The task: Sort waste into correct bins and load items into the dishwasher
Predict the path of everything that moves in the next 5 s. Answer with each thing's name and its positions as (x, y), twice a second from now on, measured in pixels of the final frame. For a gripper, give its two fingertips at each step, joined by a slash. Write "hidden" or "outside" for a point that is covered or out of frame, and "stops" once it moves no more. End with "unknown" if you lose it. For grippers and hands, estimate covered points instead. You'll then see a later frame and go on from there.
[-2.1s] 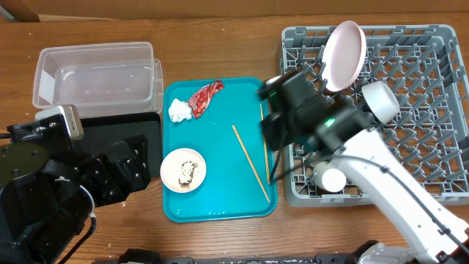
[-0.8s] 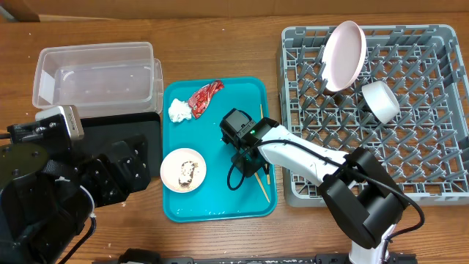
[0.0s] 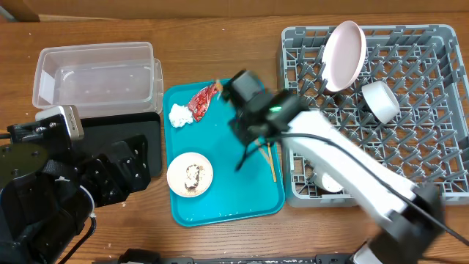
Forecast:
wooden chopstick: (244, 122) (303, 117) (300, 125) (297, 132) (297, 133) (297, 133) (305, 133) (309, 133) stops
grey dish rack: (377, 115) (377, 115) (377, 115) (377, 115) (377, 115) (377, 115) (384, 114) (387, 113) stops
robot's right gripper: (249, 120)/(249, 120) (306, 112)/(307, 112) (266, 127)/(283, 119) (257, 140)/(273, 130) (257, 138)/(275, 125) (265, 130)/(283, 117) (267, 127)/(291, 111) (265, 118)/(290, 106) (263, 125)/(290, 111) (271, 111)/(294, 101) (260, 120)/(280, 107)

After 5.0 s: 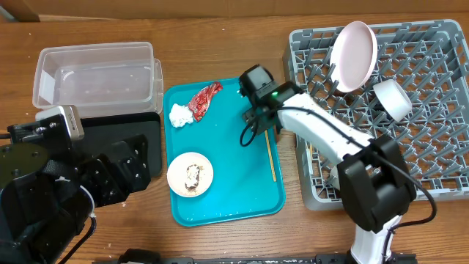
wooden chopstick: (311, 133) (324, 134) stops
grey dish rack: (388, 113) (401, 113) stops
robot's right gripper: (260, 120)/(280, 107) (282, 107)/(301, 101) (266, 127)/(278, 121) (263, 129)/(279, 120) (267, 128)/(278, 123) (272, 134)/(282, 129) (267, 130)/(268, 129) (264, 135)/(264, 135) (261, 139)/(261, 139) (266, 121)/(266, 121) (257, 133)/(272, 125)

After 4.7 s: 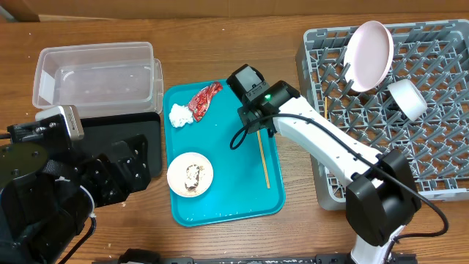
wooden chopstick: (262, 149) (262, 149) (267, 144) (290, 126) (326, 110) (328, 110) (328, 110) hidden hidden hidden (328, 110)
robot's right gripper: (261, 115)/(268, 112) (266, 138)/(273, 134) (268, 140)/(268, 140) (291, 89)/(291, 89) (327, 86)/(331, 86) (293, 80)/(333, 69) (278, 143)/(319, 117) (270, 121)/(312, 92) (270, 136)/(306, 110) (291, 171)/(327, 146) (296, 172)/(332, 151)

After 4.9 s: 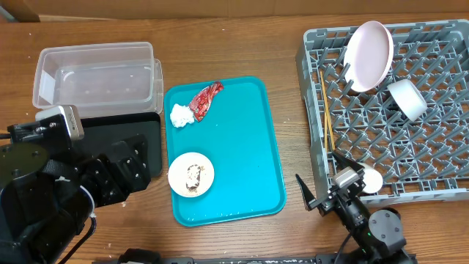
robot's left gripper: (95, 153)/(146, 139) (95, 153)/(146, 139) (95, 153)/(146, 139) (106, 149)/(154, 135) (175, 111)/(209, 105) (189, 104)/(223, 109) (194, 104)/(217, 110) (203, 107)/(203, 107) (198, 84)/(222, 91) (189, 96)/(211, 101) (198, 101)/(210, 104)

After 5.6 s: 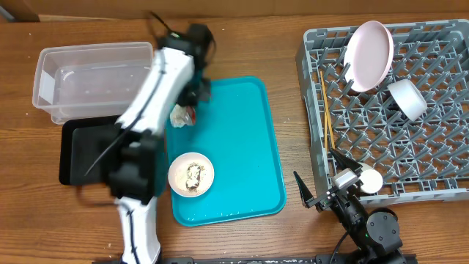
red wrapper: (192, 105) (115, 80) (128, 81) hidden (130, 82) (130, 82) hidden hidden hidden (130, 82) (130, 82)
crumpled white napkin: (181, 116) (181, 116) (181, 116) (181, 116) hidden hidden (178, 131) (178, 131) (178, 131) (179, 132) (181, 126)
robot's left gripper: (189, 104)/(189, 104) (101, 89)/(115, 82) (114, 91)/(141, 83) (163, 126)/(191, 123) (169, 125)/(193, 123) (178, 118)/(180, 118) (126, 93)/(153, 85) (132, 110)/(165, 101) (166, 117)/(196, 115) (170, 122)/(194, 121) (173, 117)/(184, 116)

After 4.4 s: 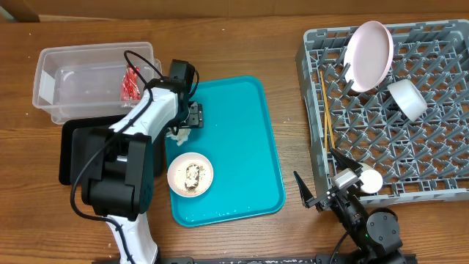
crumpled white napkin: (178, 133) (181, 127) (182, 116) (182, 112) hidden hidden (110, 102) hidden hidden (110, 102) (110, 102)
robot's left gripper: (168, 124)/(194, 123) (178, 127)/(182, 127) (168, 113)/(187, 111) (174, 119)/(200, 116) (186, 120)/(186, 120) (129, 77)/(135, 75) (102, 111)/(138, 98) (171, 126)/(208, 126) (196, 170)/(224, 175) (206, 156)/(230, 160) (207, 167)/(223, 169)

